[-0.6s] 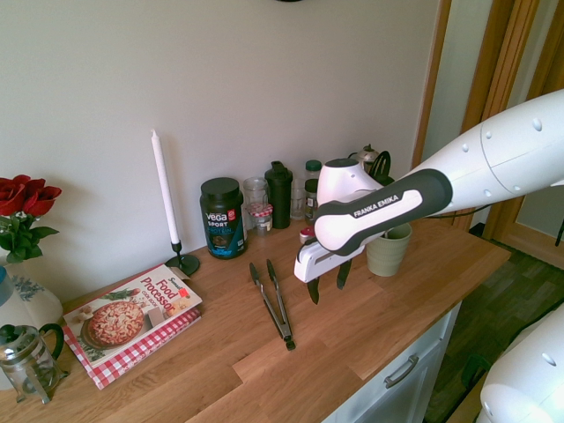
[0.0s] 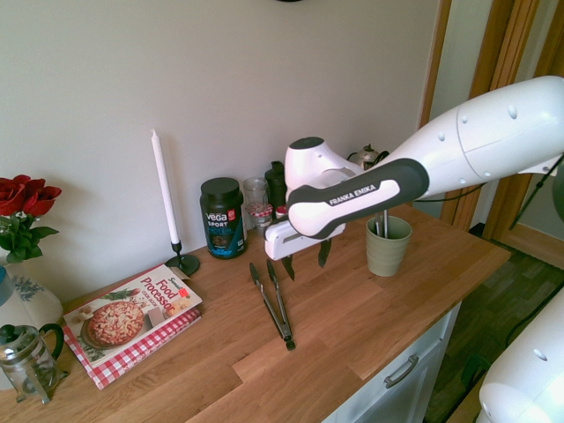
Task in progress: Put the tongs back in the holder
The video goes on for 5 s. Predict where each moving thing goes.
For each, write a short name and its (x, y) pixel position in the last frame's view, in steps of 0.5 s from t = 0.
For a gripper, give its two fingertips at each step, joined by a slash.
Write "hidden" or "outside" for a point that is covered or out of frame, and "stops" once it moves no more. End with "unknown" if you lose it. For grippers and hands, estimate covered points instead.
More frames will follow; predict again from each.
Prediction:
metal tongs with black tips: (274, 305) (274, 305) (274, 305) (274, 305) (273, 304) (268, 293) (263, 282) (269, 249) (298, 181) (328, 195) (357, 209)
robot gripper: (293, 280)/(322, 267) (265, 285)/(295, 275) (240, 291)/(272, 283) (247, 297)/(267, 291) (253, 295)/(263, 292) (251, 277)/(257, 275) (249, 260)/(253, 259) (257, 233)/(261, 232) (290, 169)/(294, 168) (320, 183)/(324, 182) (350, 196)/(354, 195)

